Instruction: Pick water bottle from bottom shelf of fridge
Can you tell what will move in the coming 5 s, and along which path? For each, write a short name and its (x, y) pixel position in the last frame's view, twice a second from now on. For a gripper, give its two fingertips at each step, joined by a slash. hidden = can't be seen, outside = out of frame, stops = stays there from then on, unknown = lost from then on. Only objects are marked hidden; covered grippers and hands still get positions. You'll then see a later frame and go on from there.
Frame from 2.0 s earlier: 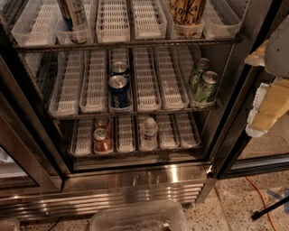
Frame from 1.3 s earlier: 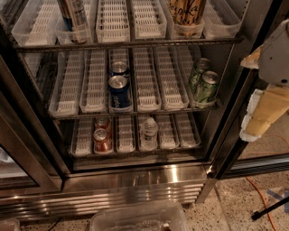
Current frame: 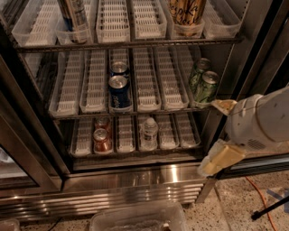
robot gripper: (211, 103)/(200, 172) (207, 116)/(188, 180) (205, 119)/(184, 181) (204, 120)/(181, 181) (201, 127)/(175, 184) (196, 135)/(164, 189) (191, 142)/(157, 192) (186, 147)/(152, 192) (182, 151)/(147, 191) (181, 152)/(145, 191) (178, 152)/(141, 189)

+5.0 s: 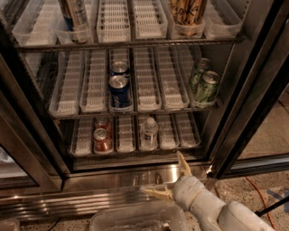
robot gripper: (178, 152)/(141, 189) (173, 151)/(134, 184) (170, 151)/(131, 179) (168, 149)/(130, 174) (167, 146)/(128, 171) (164, 146)/(130, 168) (160, 146)/(132, 164) (161, 145)/(130, 165) (163, 145)/(129, 166) (160, 143)/(132, 161) (163, 138)/(135, 154)

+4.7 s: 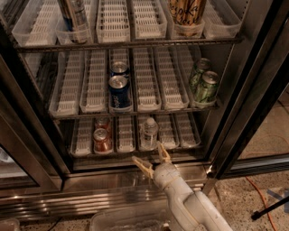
robot gripper: (158, 143)/(133, 158) (165, 136)/(135, 152) (164, 134)/(135, 149) (160, 133)/(132, 148) (158, 133)/(133, 145) (157, 133)/(136, 142) (156, 132)/(139, 138) (155, 131)/(137, 137) (155, 130)/(136, 135) (154, 130)/(136, 136) (154, 131)/(137, 141)

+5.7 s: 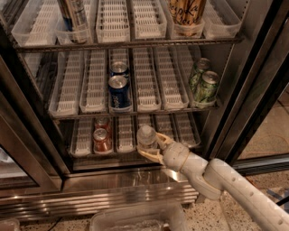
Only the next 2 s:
clear water bottle: (147, 140) (148, 145) (149, 150) (151, 153) (154, 154)
robot gripper: (154, 133)/(138, 148) (155, 137)/(139, 155) (156, 141)/(140, 162) (158, 144)/(142, 168) (163, 144)/(146, 171)

